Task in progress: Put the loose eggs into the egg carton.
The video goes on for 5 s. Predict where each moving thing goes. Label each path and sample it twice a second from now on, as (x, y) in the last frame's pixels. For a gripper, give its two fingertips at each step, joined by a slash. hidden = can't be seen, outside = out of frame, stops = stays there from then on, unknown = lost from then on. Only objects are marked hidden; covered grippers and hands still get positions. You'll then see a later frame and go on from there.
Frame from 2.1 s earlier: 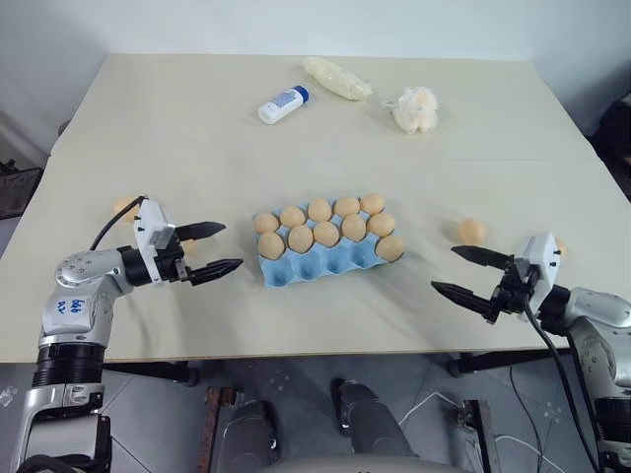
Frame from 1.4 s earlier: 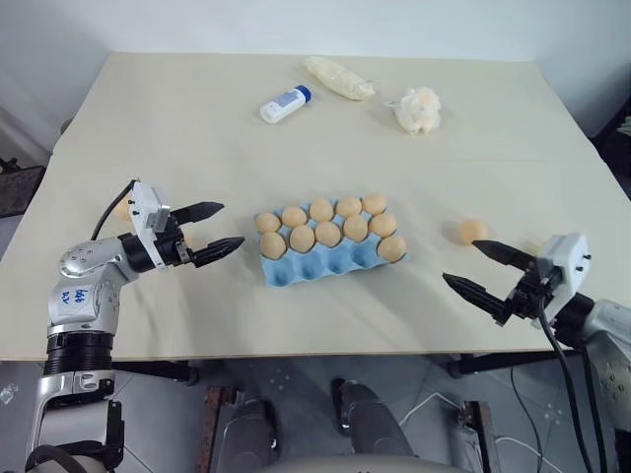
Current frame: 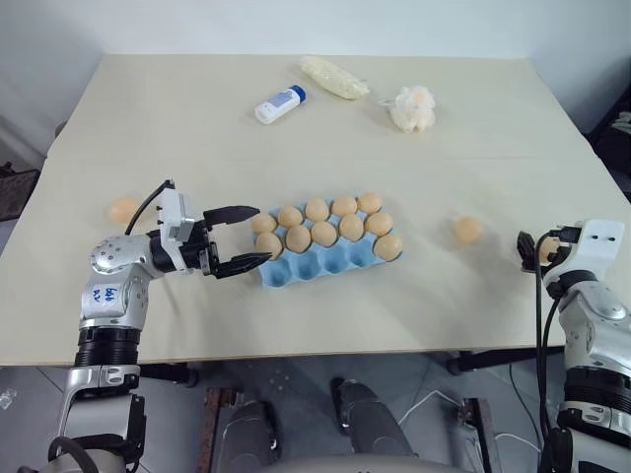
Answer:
brown egg: (548, 247) (544, 245) (484, 216) (384, 224) (359, 244) (363, 249) (363, 252) (361, 250) stops
brown egg: (468, 231) (463, 229) (463, 229) hidden (465, 229) (469, 231) (471, 232) (471, 232) (471, 232) (471, 230) (452, 222)
left gripper: (260, 211)/(272, 254) (257, 209)/(272, 251) (249, 209)/(266, 250) (239, 216)/(256, 257) (232, 222)/(250, 264) (230, 219)/(248, 260) (228, 217)/(247, 258) (230, 215)/(247, 256) (226, 224)/(246, 264) (221, 226)/(242, 266) (220, 225)/(241, 266)
right gripper: (564, 236)/(522, 232) (558, 236)/(527, 239) (498, 207)/(469, 212) (390, 210)/(367, 226) (376, 225)/(355, 246) (414, 219)/(388, 249) (468, 226)/(437, 260) (529, 260)/(494, 284) (510, 218)/(470, 232) (490, 223)/(454, 233) (466, 218)/(443, 224)

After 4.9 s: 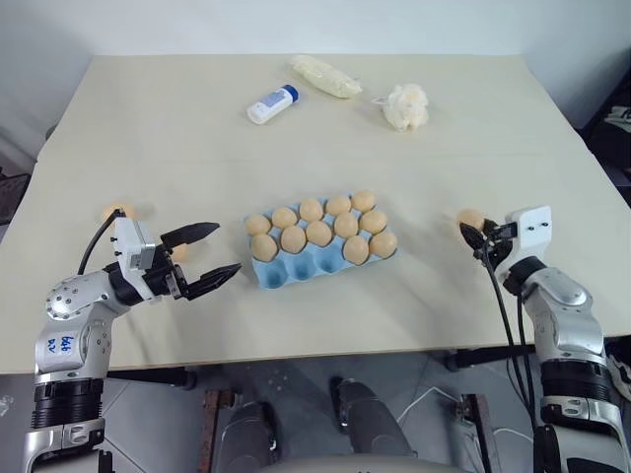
brown egg: (470, 222) (379, 222) (349, 247) (328, 274) (303, 316) (285, 339) (242, 324) (242, 314) (251, 323) (259, 334) (264, 323)
left gripper: (220, 225)/(242, 265) (220, 228)/(240, 268) (208, 244)/(228, 286) (200, 253)/(220, 295) (198, 248)/(221, 290) (204, 249)/(226, 290) (215, 245)/(236, 286) (215, 249)/(242, 288) (214, 259)/(246, 297) (226, 271)/(259, 306) (241, 283)/(271, 316)
right gripper: (484, 219)/(460, 223) (394, 214)/(374, 230) (352, 229)/(336, 259) (328, 233)/(314, 275) (336, 222)/(323, 262) (362, 244)/(350, 288) (380, 266)/(369, 310) (385, 269)/(376, 314) stops

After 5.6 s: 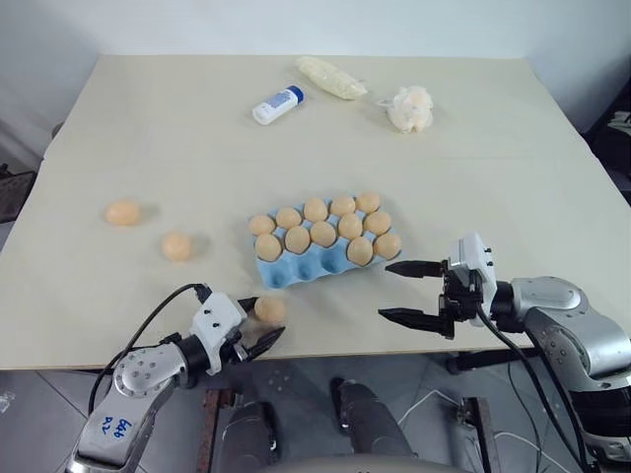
brown egg: (269, 309) (295, 297) (320, 289) (340, 286) (348, 287) stops
left gripper: (259, 298)/(285, 327) (271, 298)/(282, 310) (279, 299)/(287, 308) (279, 295)/(309, 329) (266, 278)/(292, 316) (245, 264)/(267, 308) (233, 255)/(249, 305) (232, 246)/(245, 297) (233, 244)/(246, 294) (232, 247)/(246, 295) (231, 250)/(245, 298)
right gripper: (385, 268)/(378, 311) (388, 263)/(380, 306) (389, 261)/(381, 304) (392, 264)/(385, 308) (391, 266)/(379, 307) (390, 268)/(372, 304) (388, 269)/(364, 302) (385, 265)/(358, 298) (368, 272)/(344, 306) (355, 274)/(332, 308) (355, 272)/(333, 299)

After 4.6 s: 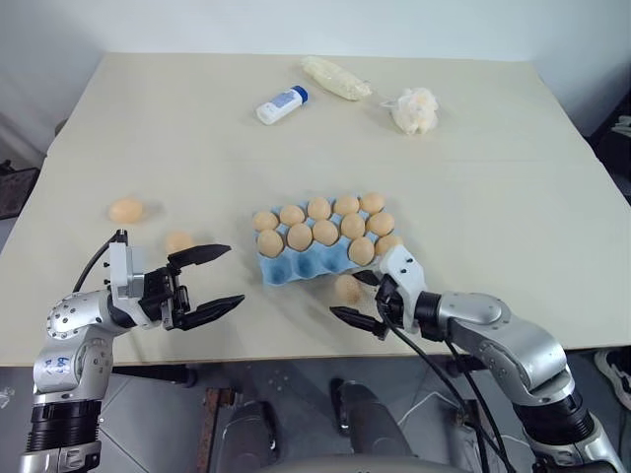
brown egg: (348, 289) (348, 285) (351, 260) (342, 257) (333, 255) stops
brown egg: (179, 244) (179, 244) (179, 244) (179, 244) (179, 244) (179, 244) (179, 244) (179, 244) (179, 244) (183, 244) (194, 223)
left gripper: (232, 247)/(246, 296) (231, 251)/(245, 299) (227, 252)/(242, 300) (221, 248)/(237, 295) (214, 243)/(231, 289) (203, 230)/(228, 272) (164, 214)/(208, 241) (129, 231)/(186, 239) (142, 239)/(196, 242) (167, 233)/(210, 233) (177, 218)/(214, 217)
right gripper: (352, 274)/(329, 308) (356, 272)/(334, 296) (359, 249)/(337, 270) (345, 239)/(324, 268) (331, 230)/(311, 265) (353, 225)/(337, 268) (401, 217)/(395, 263) (434, 213)/(429, 257) (433, 203)/(429, 250) (422, 195)/(421, 243) (424, 197)/(422, 244)

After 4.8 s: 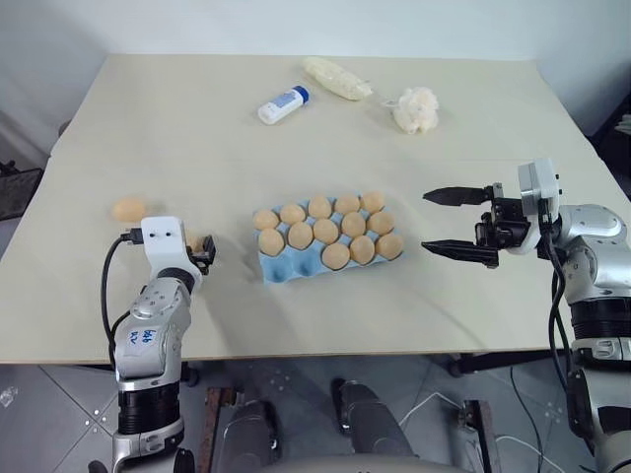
brown egg: (188, 242) (202, 195) (291, 208) (311, 238) (306, 257) stops
left gripper: (173, 236)/(209, 236) (184, 191)/(221, 188) (288, 194)/(313, 215) (313, 220)/(332, 248) (318, 222)/(331, 261) (255, 173)/(286, 209) (147, 196)/(194, 203) (95, 242)/(147, 234) (83, 203)/(136, 198) (92, 188)/(144, 185) (103, 189)/(152, 188)
right gripper: (423, 196)/(421, 243) (425, 197)/(423, 244) (431, 206)/(428, 255) (441, 217)/(434, 266) (442, 218)/(435, 266) (443, 208)/(436, 258) (434, 204)/(431, 249) (429, 195)/(427, 239) (418, 186)/(416, 232) (415, 180)/(412, 227) (414, 187)/(412, 231)

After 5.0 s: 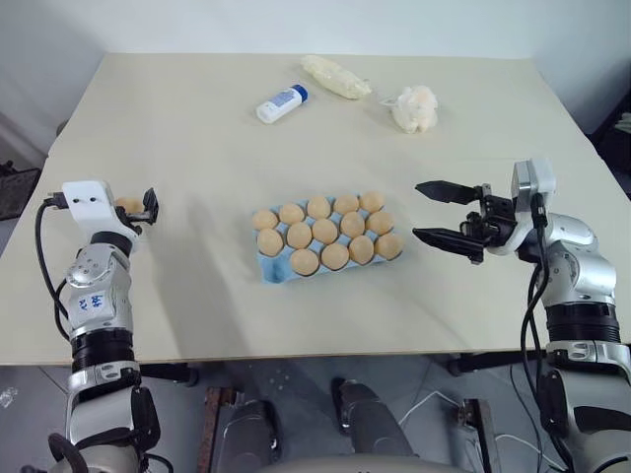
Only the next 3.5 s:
brown egg: (128, 210) (157, 205) (193, 199) (235, 210) (256, 244) (263, 252) (269, 254) (274, 257)
left gripper: (103, 189)/(152, 188) (142, 185)/(181, 188) (190, 183)/(219, 191) (244, 196)/(263, 212) (272, 235)/(284, 256) (278, 243)/(288, 266) (263, 219)/(280, 245) (248, 195)/(272, 224)
right gripper: (414, 187)/(412, 231) (423, 199)/(420, 244) (431, 216)/(429, 261) (436, 233)/(435, 278) (432, 247)/(431, 295) (434, 248)/(433, 296) (426, 243)/(423, 289) (418, 238)/(412, 282)

